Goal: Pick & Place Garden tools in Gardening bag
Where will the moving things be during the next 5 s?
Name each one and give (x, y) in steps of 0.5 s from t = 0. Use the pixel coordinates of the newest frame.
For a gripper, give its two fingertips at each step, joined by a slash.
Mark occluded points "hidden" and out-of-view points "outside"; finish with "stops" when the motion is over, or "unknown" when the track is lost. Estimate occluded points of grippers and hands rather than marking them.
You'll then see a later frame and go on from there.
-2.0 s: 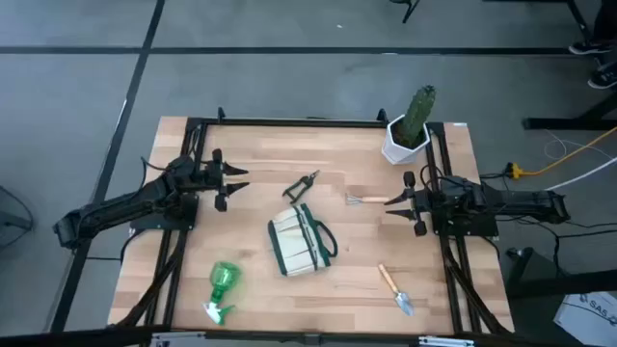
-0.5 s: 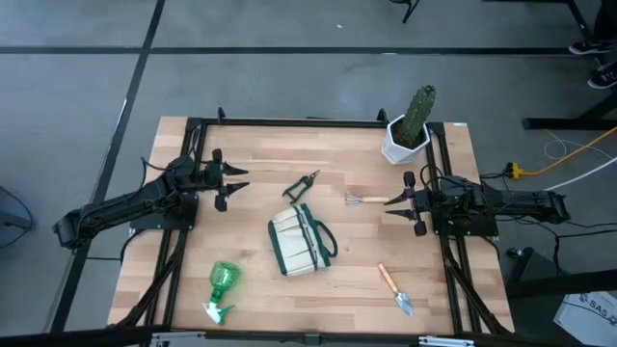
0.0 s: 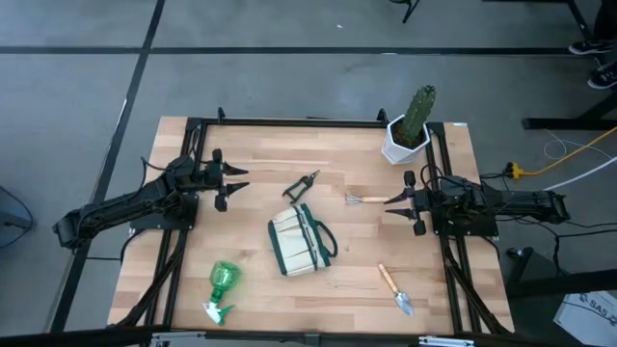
robot's right gripper: (385, 211)/(384, 204) (385, 211)/(384, 204) (385, 211)/(384, 204) (387, 213)/(385, 206) (390, 229)/(386, 222) (371, 234)/(368, 227) (374, 237)/(372, 230) (390, 223)/(389, 216) (382, 222)/(383, 217) (377, 222)/(378, 216) (375, 222)/(377, 216)

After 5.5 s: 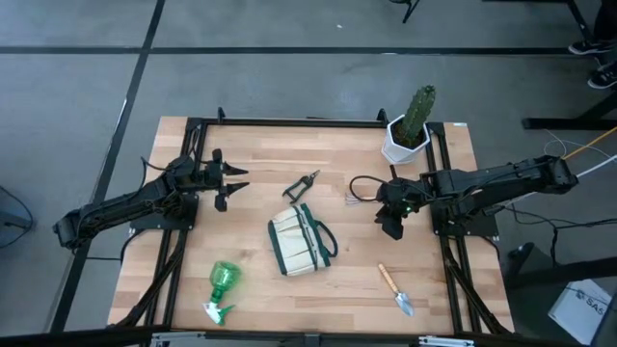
robot's right gripper: (375, 222)/(377, 216) (373, 221)/(375, 216) (374, 222)/(375, 216) (374, 223)/(375, 217) (370, 223)/(371, 217) (372, 228)/(372, 222) (370, 218)/(368, 211) (369, 213)/(368, 206) (371, 199)/(373, 188) (368, 204)/(369, 190) (368, 206)/(369, 194)

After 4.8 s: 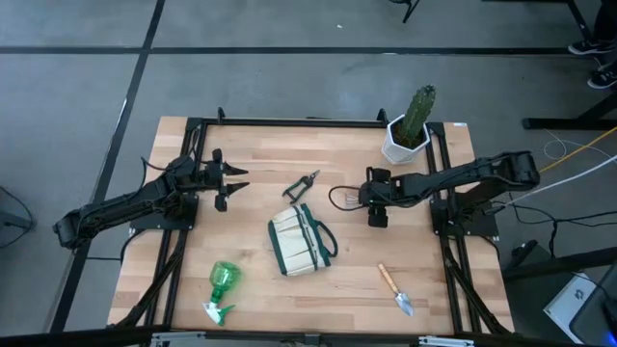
hand rake with wooden handle: (367, 200) (366, 201) (363, 204) (361, 207) (356, 217) (351, 227) (349, 232) stops
robot's left gripper: (248, 173)/(249, 183) (248, 173)/(249, 183) (248, 173)/(249, 183) (248, 173)/(249, 183) (248, 173)/(249, 183) (248, 173)/(249, 183) (248, 173)/(249, 183) (248, 174)/(249, 184) (249, 175)/(249, 182) (252, 192)/(249, 202) (273, 231)/(268, 242)
robot's right gripper: (368, 206)/(369, 193) (368, 209)/(369, 201) (367, 209)/(368, 205) (358, 216)/(359, 212) (351, 226)/(351, 222) (350, 235)/(350, 230) stops

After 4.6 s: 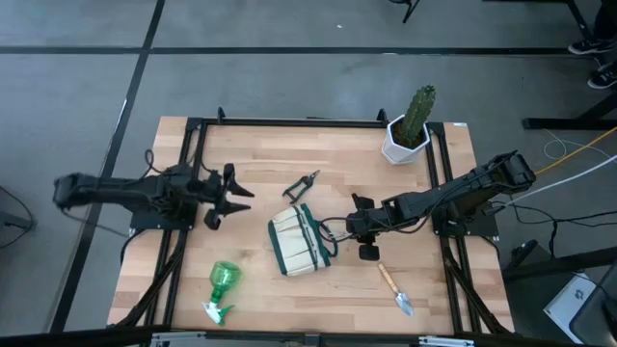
hand rake with wooden handle: (349, 232) (349, 232) (349, 232) (349, 232) (349, 232) (351, 226) (346, 224) (341, 212) (336, 204) (331, 202) (327, 205)
white and green gardening bag: (300, 240) (300, 240) (301, 238) (302, 234) (301, 232) (296, 214) (296, 209) (296, 221) (295, 227) (303, 226) (317, 223)
robot's left gripper: (255, 198)/(252, 209) (278, 234)/(273, 245) (279, 237)/(275, 247) (279, 234)/(277, 238) (279, 230)/(279, 230) (276, 215)/(276, 215) (277, 213)/(277, 213) (279, 219)/(278, 220) (281, 221)/(280, 227) (285, 213)/(284, 226) (295, 198)/(296, 212)
robot's right gripper: (351, 237)/(351, 233) (351, 237)/(350, 233) (351, 237)/(350, 233) (351, 237)/(351, 233) (349, 238)/(349, 234) (352, 229)/(353, 225) (343, 230)/(343, 226) (344, 213)/(345, 209) (338, 212)/(339, 208) (329, 204)/(331, 200) (329, 204)/(330, 199)

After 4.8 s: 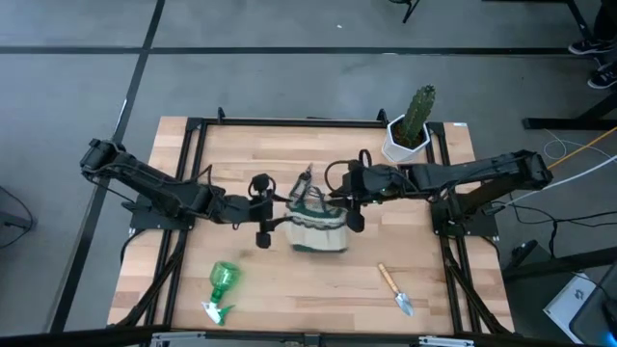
hand rake with wooden handle: (327, 202) (328, 209) (330, 215) (332, 222) (331, 221) (329, 220) (319, 221) (309, 225) (307, 231) (304, 238) (303, 241)
white and green gardening bag: (317, 223) (318, 224) (318, 225) (319, 227) (320, 220) (318, 217) (311, 227) (309, 232) (306, 232) stops
robot's left gripper: (292, 202)/(293, 216) (305, 193)/(307, 207) (314, 198)/(315, 213) (320, 195)/(320, 207) (318, 193)/(318, 193) (314, 200)/(314, 200) (309, 209)/(309, 210) (304, 216)/(304, 216) (300, 216)/(301, 216) (295, 217)/(296, 220) (286, 228)/(286, 243)
robot's right gripper: (327, 202)/(328, 197) (331, 213)/(331, 208) (331, 219)/(331, 214) (331, 221)/(330, 215) (337, 227)/(336, 222) (342, 220)/(342, 215) (328, 213)/(329, 209) (312, 218)/(314, 213) (309, 223)/(312, 216) (317, 233)/(318, 224) (319, 234)/(320, 224)

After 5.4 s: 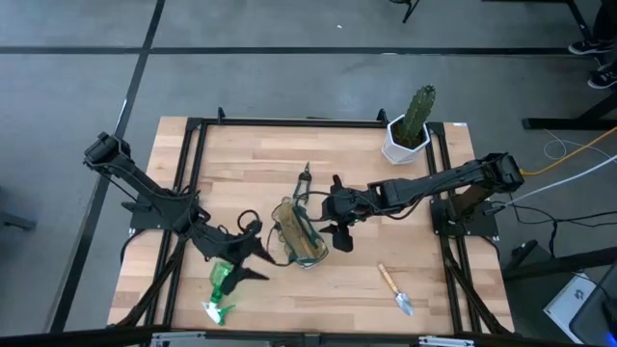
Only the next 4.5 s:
robot's left gripper: (274, 264)/(268, 279) (263, 243)/(263, 256) (267, 230)/(268, 241) (278, 206)/(280, 215) (276, 188)/(279, 196) (268, 185)/(271, 192) (266, 191)/(269, 198) (267, 195)/(269, 202) stops
robot's right gripper: (320, 231)/(320, 221) (339, 236)/(338, 226) (339, 244)/(336, 234) (325, 245)/(322, 235) (346, 243)/(343, 235) (376, 256)/(375, 249) (387, 269)/(387, 262) (391, 282)/(393, 274) (391, 282)/(393, 274) (387, 278)/(391, 270)

